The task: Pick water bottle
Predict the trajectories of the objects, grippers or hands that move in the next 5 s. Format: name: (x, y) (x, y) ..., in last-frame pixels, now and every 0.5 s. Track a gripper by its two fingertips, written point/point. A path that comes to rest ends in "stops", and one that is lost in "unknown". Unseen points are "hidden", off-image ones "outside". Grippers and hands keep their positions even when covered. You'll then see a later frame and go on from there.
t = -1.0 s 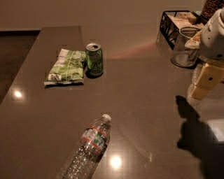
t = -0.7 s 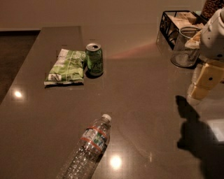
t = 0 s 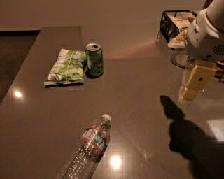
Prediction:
clear plastic water bottle: (86, 151) (86, 151) (86, 151) (86, 151) (86, 151) (86, 151) (86, 151) (85, 150) (85, 149) (87, 134) (89, 119)
robot gripper: (168, 45)/(183, 102) (142, 53)/(168, 113) (114, 66)/(152, 128) (91, 80)/(136, 141) (77, 96)/(129, 151) (69, 110)/(126, 159) (72, 119)/(123, 160) (79, 126)/(118, 156) (89, 131)/(109, 146) (94, 117)/(112, 133) (98, 102)/(115, 118)

